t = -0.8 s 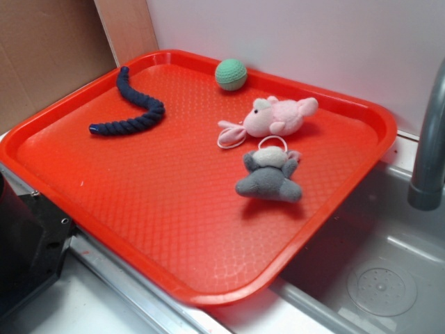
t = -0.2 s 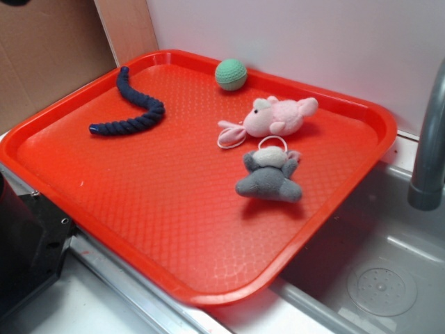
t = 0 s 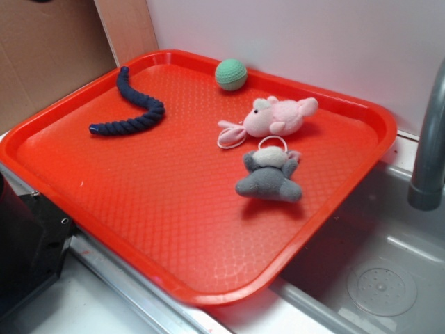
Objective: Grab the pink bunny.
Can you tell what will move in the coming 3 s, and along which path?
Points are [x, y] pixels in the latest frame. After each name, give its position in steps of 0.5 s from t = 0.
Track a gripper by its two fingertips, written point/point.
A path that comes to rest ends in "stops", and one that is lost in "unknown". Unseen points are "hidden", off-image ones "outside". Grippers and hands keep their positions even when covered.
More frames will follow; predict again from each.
pink plush bunny: [271, 119] [271, 119] [271, 119] [272, 118] [259, 110] [227, 88] [172, 45]
robot's right gripper: [29, 4]/[65, 13] [108, 16]/[146, 27] [220, 74]/[246, 91] [250, 116]/[273, 139] [258, 128]/[274, 143] [213, 95]/[230, 109] [113, 53]/[134, 63]

